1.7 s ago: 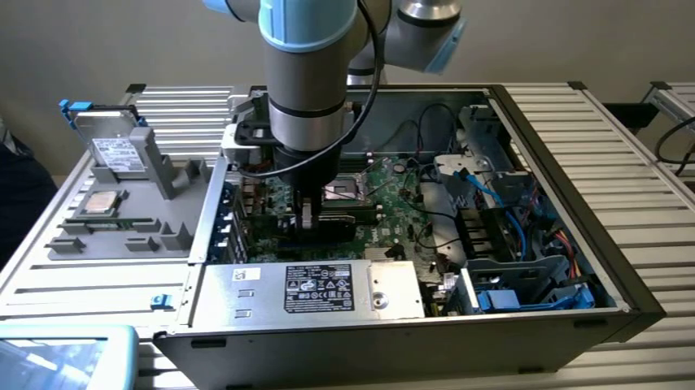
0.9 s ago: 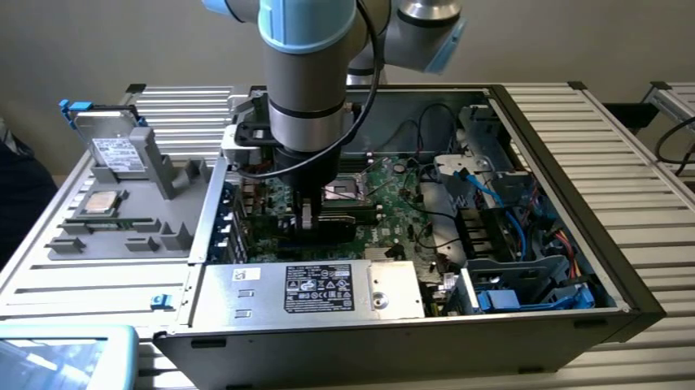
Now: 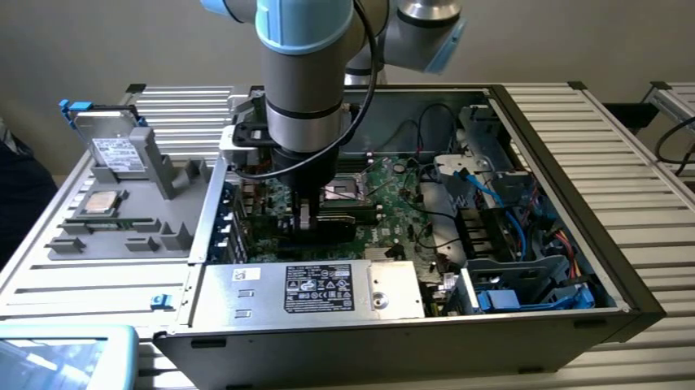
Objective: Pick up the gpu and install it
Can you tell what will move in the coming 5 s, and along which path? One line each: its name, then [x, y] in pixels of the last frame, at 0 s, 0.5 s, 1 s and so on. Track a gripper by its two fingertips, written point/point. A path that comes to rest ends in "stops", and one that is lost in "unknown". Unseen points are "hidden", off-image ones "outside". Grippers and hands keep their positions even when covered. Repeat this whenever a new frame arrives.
gripper: [306, 228]/[306, 238] [306, 228]/[306, 238] [306, 228]/[306, 238] [306, 228]/[306, 238] [306, 228]/[306, 238] [306, 228]/[306, 238] [306, 224]/[306, 240] [306, 217]/[306, 236] [305, 207]/[305, 226] [304, 197]/[304, 216] [304, 194]/[303, 213]

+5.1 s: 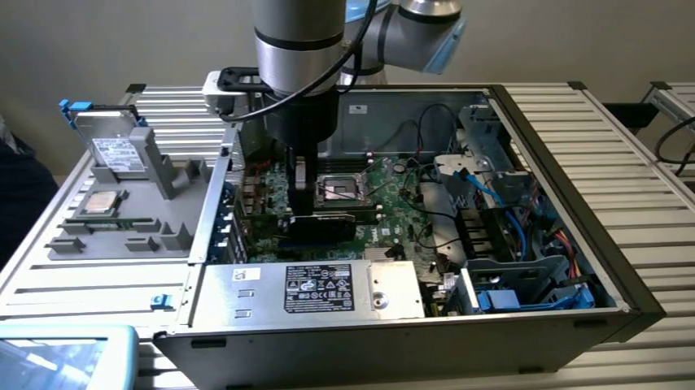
gripper: [304, 194]/[303, 212] [304, 193]/[303, 212] [304, 193]/[303, 212] [304, 196]/[303, 208] [303, 202]/[303, 204] [298, 204]/[298, 205] [297, 205]/[297, 206] [297, 207]/[297, 208] [296, 210]/[296, 211] stops

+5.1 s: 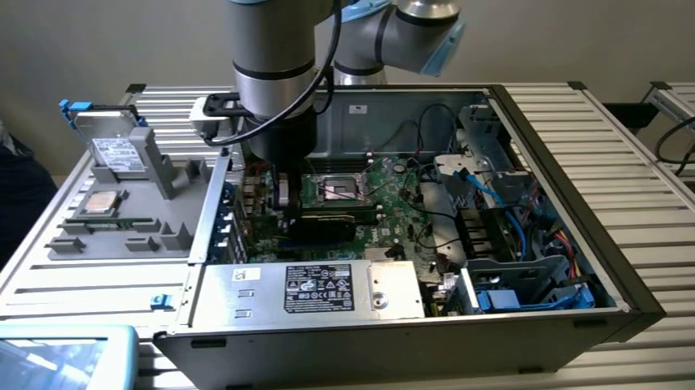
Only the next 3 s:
gripper: [293, 215]/[293, 216] [293, 215]/[293, 216] [295, 209]/[295, 210] [311, 208]/[311, 209] stops

